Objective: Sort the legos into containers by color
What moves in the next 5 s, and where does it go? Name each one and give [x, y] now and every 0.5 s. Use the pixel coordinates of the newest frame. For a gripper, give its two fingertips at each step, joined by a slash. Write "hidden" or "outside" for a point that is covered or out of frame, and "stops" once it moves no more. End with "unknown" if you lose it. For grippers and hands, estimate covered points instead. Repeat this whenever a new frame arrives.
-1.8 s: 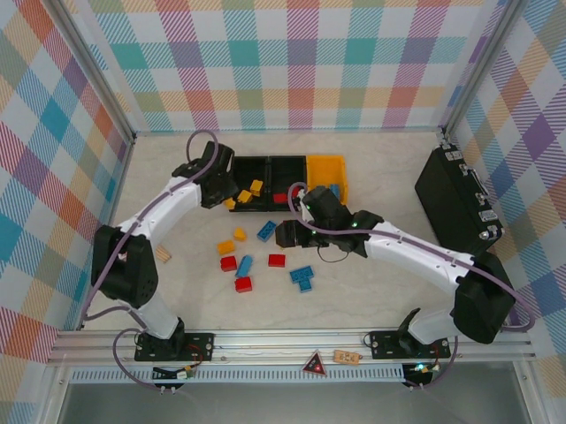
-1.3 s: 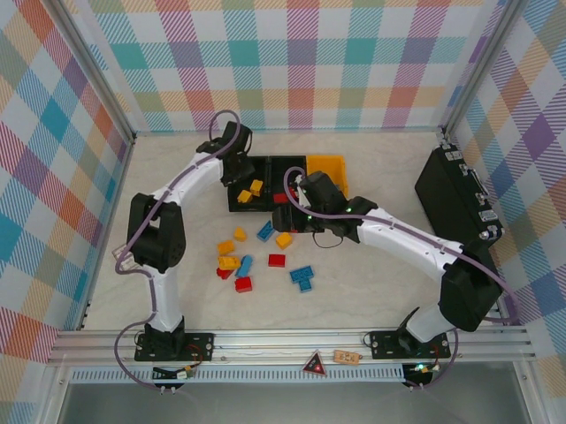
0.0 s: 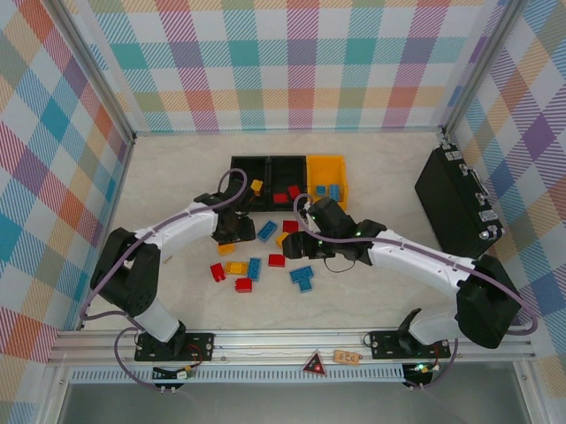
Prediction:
small rounded yellow brick: hidden [241, 235] [241, 234] [248, 209] [251, 185] [246, 181] [243, 187] [243, 187] [243, 187] [243, 187] hidden
robot's left gripper: [232, 239]/[248, 236] [234, 231]/[250, 230] [237, 232]/[246, 232] [241, 193]/[249, 192] [243, 178]/[251, 176] [240, 175]/[253, 173] [233, 179]/[248, 177] [220, 213]/[237, 210] [211, 243]/[233, 237] [217, 251]/[234, 246] [224, 228]/[237, 224]
robot's right gripper: [285, 249]/[303, 248] [285, 249]/[303, 248] [286, 249]/[303, 248] [285, 247]/[303, 246] [286, 247]/[304, 246] [284, 245]/[302, 245] [284, 243]/[302, 242] [279, 248]/[296, 247] [263, 260]/[281, 255] [263, 261]/[281, 256] [271, 256]/[290, 251]

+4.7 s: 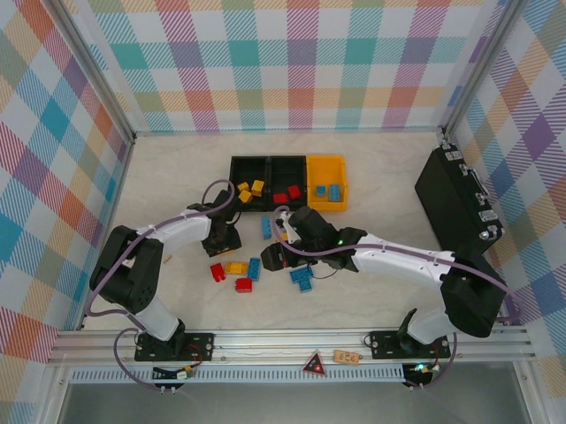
medium yellow brick: [225, 249] hidden hidden [247, 178] hidden [247, 176] stops
red brick: [218, 272] [218, 272] [218, 272] [218, 272] [218, 272] [218, 272] [218, 272] hidden hidden [195, 282] [195, 282]
robot's left gripper: [220, 250]/[233, 246] [226, 216]/[239, 212] [241, 182]/[254, 179] [239, 176]/[254, 173] [240, 177]/[258, 173] [232, 208]/[251, 203] [223, 255]/[241, 239] [225, 272]/[243, 253] [231, 272]/[249, 254] [232, 275]/[242, 266] [232, 256]/[239, 250]
robot's right gripper: [263, 260]/[281, 255] [276, 249]/[296, 246] [279, 243]/[299, 240] [281, 240]/[301, 239] [282, 240]/[302, 239] [289, 246]/[309, 245] [292, 250]/[311, 249] stops

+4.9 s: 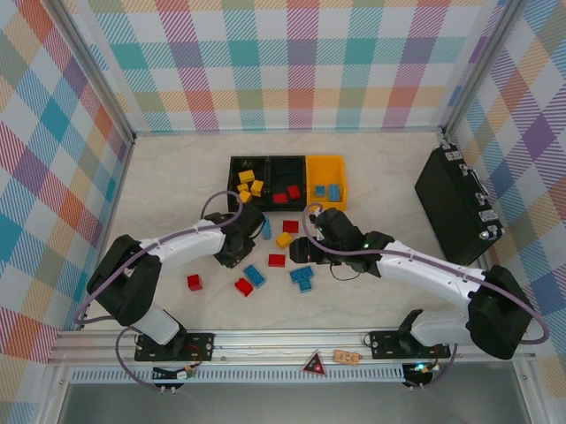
red brick: [195, 282] [195, 282] [195, 282] [195, 282] [195, 282] [195, 282] [199, 278] [205, 272] [209, 269] hidden hidden
robot's left gripper: [232, 258]/[239, 252] [243, 210]/[250, 204] [248, 198]/[257, 193] [244, 200]/[258, 192] [234, 206]/[250, 198] [200, 252]/[225, 243] [181, 287]/[207, 276] [193, 284]/[202, 280] [220, 253]/[229, 250] [262, 214]/[271, 212] [281, 187]/[290, 186]
robot's right gripper: [293, 251]/[312, 250] [289, 247]/[309, 246] [290, 248]/[309, 247] [289, 248]/[309, 247] [290, 249]/[309, 248] [279, 256]/[297, 251] [277, 259]/[293, 255] [277, 259]/[293, 255] [280, 253]/[298, 250] [310, 237]/[330, 238] [321, 233]/[341, 236]

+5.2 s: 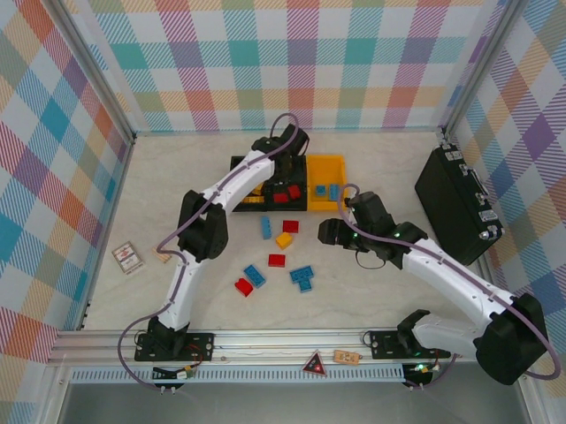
square yellow brick: [284, 239] [284, 239] [284, 239] [284, 239] [284, 239] hidden [284, 241] [284, 241] hidden hidden [253, 187]
robot's left gripper: [282, 180]/[290, 179] [279, 179]/[294, 177] [279, 178]/[296, 175] [260, 202]/[279, 199] [230, 245]/[250, 240] [214, 270]/[235, 262] [216, 274]/[235, 266] [217, 274]/[237, 266] [217, 278]/[236, 268] [214, 281]/[233, 271] [214, 283]/[232, 273]
robot's right gripper: [322, 232]/[342, 236] [323, 233]/[343, 237] [322, 234]/[342, 238] [317, 239]/[337, 243] [301, 247]/[321, 249] [276, 242]/[297, 241] [276, 243]/[296, 242] [278, 240]/[292, 239] [254, 204]/[268, 201] [250, 193]/[264, 191] [248, 190]/[265, 187]

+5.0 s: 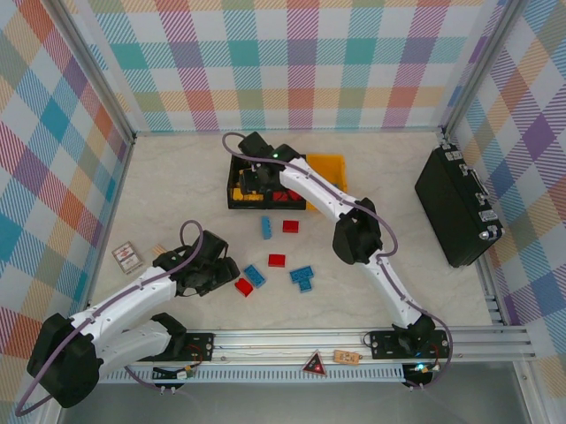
long blue brick: [266, 227] [266, 227] [266, 227] hidden hidden hidden [210, 252] hidden hidden hidden hidden
robot's left gripper: [214, 283]/[232, 273] [216, 284]/[235, 275] [233, 263]/[252, 255] [253, 238]/[270, 233] [265, 229]/[270, 228] [265, 225]/[269, 225] [267, 229]/[275, 228] [233, 238]/[256, 235] [190, 264]/[215, 247] [206, 258]/[217, 250] [234, 230]/[240, 227]
robot's right gripper: [247, 189]/[264, 187] [264, 206]/[282, 203] [294, 230]/[314, 228] [319, 252]/[339, 253] [324, 256]/[345, 258] [324, 256]/[345, 258] [331, 254]/[352, 257] stops

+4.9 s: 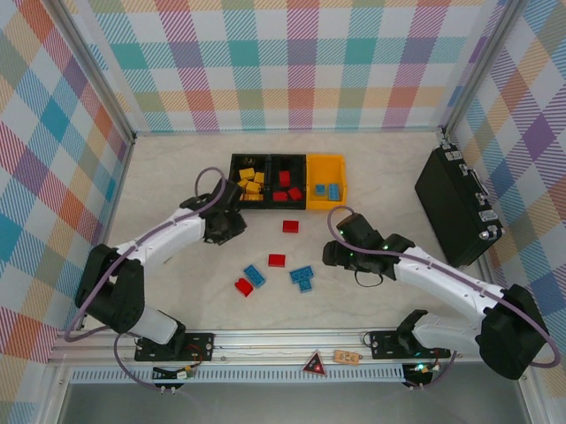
robot's left gripper: [231, 233]/[236, 230] [290, 205]/[296, 204] [321, 184]/[326, 183] [316, 185]/[331, 183] [315, 186]/[330, 184] [274, 219]/[291, 217] [232, 258]/[253, 252] [221, 267]/[244, 259] [220, 272]/[242, 263] [222, 270]/[244, 261] [233, 261]/[254, 253]
robot's right gripper: [329, 255]/[350, 258] [343, 242]/[364, 247] [349, 247]/[369, 253] [350, 248]/[370, 255] [349, 248]/[369, 255] [330, 258]/[351, 262] [296, 272]/[324, 265] [286, 272]/[312, 263] [290, 274]/[310, 268] [291, 241]/[310, 237] [311, 179]/[330, 182]

